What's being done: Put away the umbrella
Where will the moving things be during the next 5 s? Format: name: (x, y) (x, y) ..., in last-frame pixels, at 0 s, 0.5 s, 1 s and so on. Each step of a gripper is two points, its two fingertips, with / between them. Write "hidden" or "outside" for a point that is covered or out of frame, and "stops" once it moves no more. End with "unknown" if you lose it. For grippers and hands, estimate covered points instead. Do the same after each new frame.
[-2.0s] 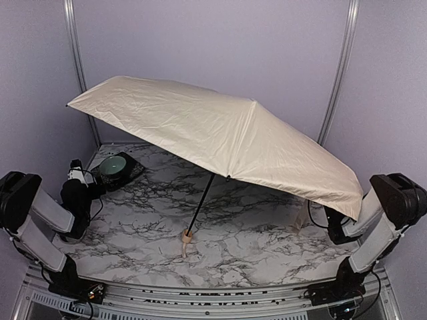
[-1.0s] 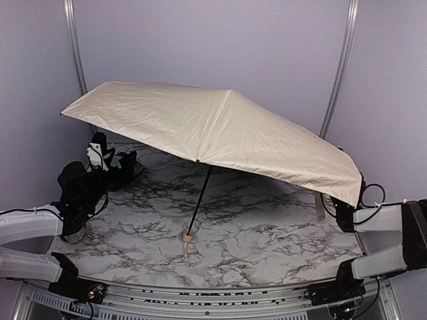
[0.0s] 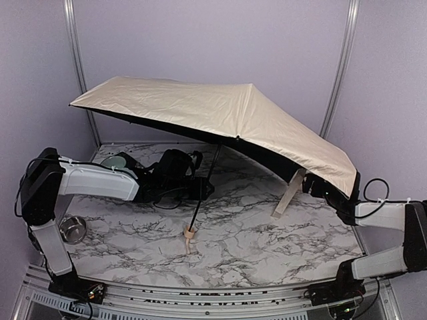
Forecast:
beige folding umbrella: (227, 128) (209, 114) (210, 112) (212, 111) (214, 111) (217, 112) (218, 110) (217, 116) (213, 121) (205, 132) (202, 139)
robot's left gripper: (205, 189)/(214, 190) (215, 186)/(217, 186) (215, 185)/(216, 185) (222, 192)/(223, 193) (223, 194)/(224, 194) (224, 195)/(225, 195) (224, 194)/(226, 194) (217, 193)/(218, 194) (208, 192)/(210, 192) (207, 191)/(208, 192) (199, 194)/(201, 194)
robot's right gripper: (302, 176)/(322, 179) (303, 175)/(318, 180) (255, 172)/(266, 173) (223, 114)/(226, 119) (220, 114)/(218, 122) (222, 110)/(220, 115) (221, 111)/(220, 114) (217, 114)/(217, 116) (203, 119)/(206, 119) (200, 129)/(204, 130) (198, 136)/(201, 136)

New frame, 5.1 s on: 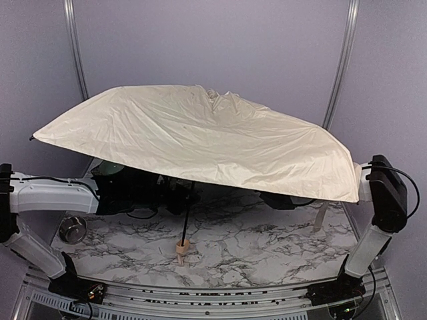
beige folding umbrella: (202, 141) (198, 129) (197, 130) (196, 159) (197, 127) (196, 120) (199, 134) (202, 151) (201, 149) (199, 146) (198, 147)
robot's left gripper: (197, 194)/(199, 195) (199, 194)/(200, 195) (196, 172)/(197, 173) (198, 168)/(199, 169) (193, 171)/(202, 175) (200, 179)/(204, 182) (195, 177)/(196, 177) (190, 183)/(191, 184) (188, 180)/(189, 181) stops
robot's right gripper: (197, 138)/(200, 138) (196, 138)/(200, 139) (184, 165)/(188, 164) (186, 156)/(190, 156) (187, 132)/(190, 131) (187, 118)/(190, 118) (184, 140)/(188, 139) (183, 158)/(187, 156) (181, 158)/(184, 157) (180, 161)/(183, 160) (180, 162)/(183, 161)

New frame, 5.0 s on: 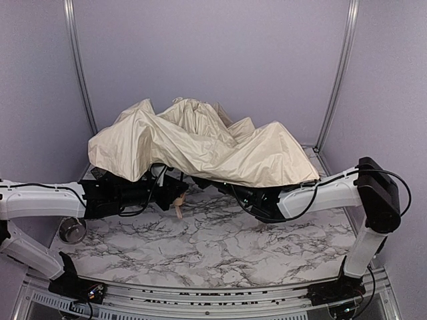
beige folding umbrella: (198, 147) (198, 157) (201, 152) (233, 133) (272, 111) (245, 150) (201, 212) (205, 217) (203, 223) (197, 232) (194, 221)
robot's left gripper: (186, 182)/(187, 183) (186, 175)/(187, 175) (188, 173)/(191, 175) (197, 192)/(203, 202) (183, 177)/(192, 191) (156, 156)/(172, 165) (159, 180)/(176, 185) (160, 198)/(175, 202) (178, 215)/(188, 216) (186, 219)/(194, 220) (177, 189)/(190, 191)
robot's right gripper: (180, 162)/(183, 161) (178, 172)/(181, 171) (183, 168)/(186, 167) (224, 143)/(227, 144) (267, 125)/(272, 124) (260, 155)/(263, 151) (226, 218)/(228, 205) (240, 204)/(252, 197) (235, 225)/(242, 224) (214, 231)/(219, 231) (216, 226)/(228, 225)

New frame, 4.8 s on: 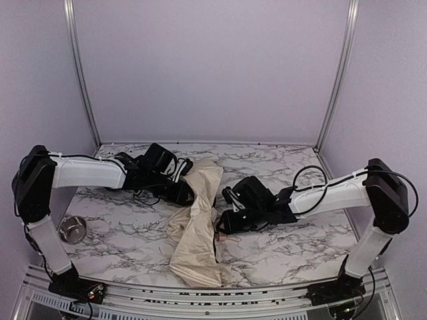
beige folding umbrella: (197, 225) (194, 221) (194, 220) (194, 220) (197, 219) (202, 208) (209, 187) (207, 182) (204, 185) (201, 189) (196, 193)
robot's left gripper: (187, 198)/(196, 200) (167, 183)/(183, 187) (152, 182)/(165, 189) (153, 226)/(161, 232) (169, 234)/(177, 241) (196, 195)/(205, 199) (196, 174)/(208, 180) (168, 194)/(186, 203) (139, 200)/(162, 210) (128, 195)/(153, 200) (117, 193)/(142, 190)
robot's right gripper: (216, 228)/(224, 228) (219, 223)/(231, 213) (212, 222)/(217, 211) (209, 219)/(209, 218) (206, 183)/(206, 183) (221, 154)/(221, 154) (192, 213)/(192, 213) (174, 261)/(175, 258) (166, 266)/(171, 255) (178, 206)/(191, 187) (187, 191)/(204, 175)

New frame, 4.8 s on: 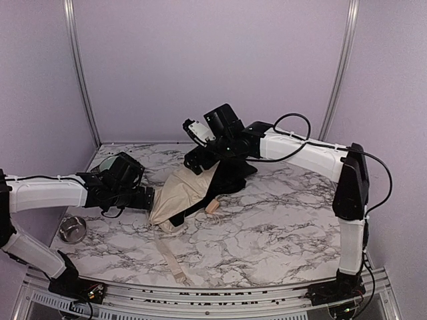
beige folding umbrella: (199, 191) (194, 195) (193, 195) (194, 194) (194, 194) (193, 194) (194, 193) (201, 189) (207, 155) (218, 142) (214, 163)
robot's left gripper: (126, 195)/(152, 197) (126, 192)/(142, 189) (148, 206)/(166, 207) (147, 215)/(162, 219) (139, 222)/(151, 225) (146, 229)/(147, 229) (156, 226)/(156, 226) (164, 230)/(164, 230) (180, 209)/(180, 209) (195, 178)/(195, 178) (201, 178)/(201, 179)
robot's right gripper: (185, 166)/(204, 151) (191, 209)/(206, 193) (191, 208)/(205, 195) (194, 210)/(209, 194) (197, 215)/(211, 199) (197, 209)/(210, 193) (201, 203)/(206, 196) (212, 199)/(214, 195) (217, 159)/(220, 155) (228, 149)/(230, 144) (226, 201)/(227, 193)

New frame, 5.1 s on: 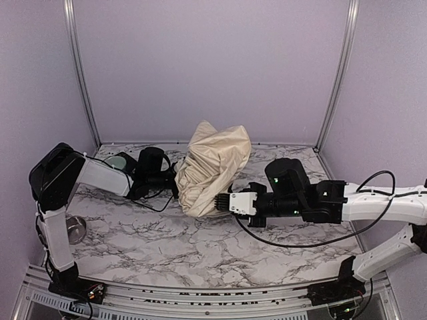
beige folding umbrella: (211, 171) (206, 205) (214, 194) (235, 149) (237, 148) (232, 150) (229, 138) (232, 132) (233, 129) (237, 124) (239, 118)
robot's left gripper: (200, 179)/(200, 180) (199, 176)/(199, 176) (193, 181)/(193, 181) (188, 174)/(188, 174) (213, 212)/(213, 212) (188, 156)/(188, 156) (183, 192)/(183, 192) (189, 189)/(188, 212) (190, 131)/(197, 148) (236, 121)/(236, 121) (236, 99)/(237, 100)
robot's right gripper: (225, 212)/(225, 204) (222, 241)/(221, 234) (218, 245)/(218, 239) (251, 155)/(256, 151) (256, 147)/(260, 145) (251, 157)/(255, 153) (253, 139)/(255, 134) (254, 134)/(257, 129) (253, 133)/(255, 128) (248, 133)/(250, 129) (245, 124)/(249, 120)

